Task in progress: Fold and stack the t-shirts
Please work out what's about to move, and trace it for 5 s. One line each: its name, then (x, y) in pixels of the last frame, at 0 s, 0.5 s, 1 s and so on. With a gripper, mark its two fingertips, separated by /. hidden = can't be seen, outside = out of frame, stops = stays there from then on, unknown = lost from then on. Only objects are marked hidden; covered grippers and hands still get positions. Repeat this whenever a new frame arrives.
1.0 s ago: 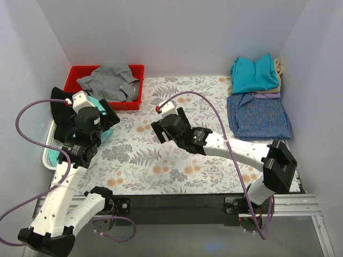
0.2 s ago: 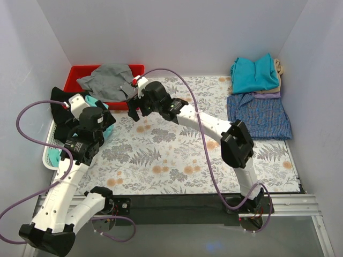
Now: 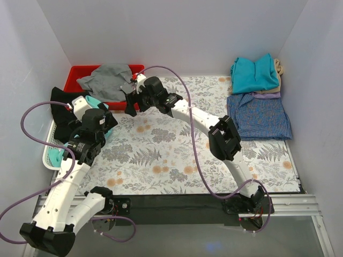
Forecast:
mint green t-shirt: (80, 134) (80, 133) (79, 133) (78, 132) (118, 133) (164, 134) (177, 134) (174, 130) (174, 123) (173, 122) (172, 121)
robot's left gripper: (89, 128)/(108, 116) (95, 126)/(113, 115) (100, 133)/(117, 123) (100, 128)/(108, 124) (108, 116)/(109, 115) (133, 73)/(134, 73) (166, 144)/(167, 144) (174, 108)/(175, 108) (179, 109)/(179, 109) (179, 102)/(180, 102) (174, 102)/(175, 102)
robot's right gripper: (125, 112)/(136, 104) (119, 122)/(127, 116) (132, 130)/(141, 123) (158, 115)/(170, 106) (168, 119)/(181, 110) (186, 117)/(202, 111) (210, 114)/(229, 112) (196, 142)/(210, 138) (193, 146)/(207, 145) (187, 142)/(201, 141) (187, 131)/(194, 131)

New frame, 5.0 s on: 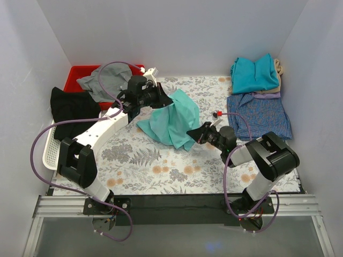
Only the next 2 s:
mint green t-shirt: (172, 121) (182, 122) (205, 135) (210, 140) (207, 129)
robot's left gripper: (172, 101)/(173, 101) (158, 110)/(173, 109) (160, 113)/(174, 112) (168, 133)/(182, 132) (162, 132)/(177, 130)
robot's right gripper: (187, 131)/(187, 131) (198, 115)/(198, 115) (240, 129)/(240, 129) (234, 114)/(234, 114) (218, 75)/(218, 75)

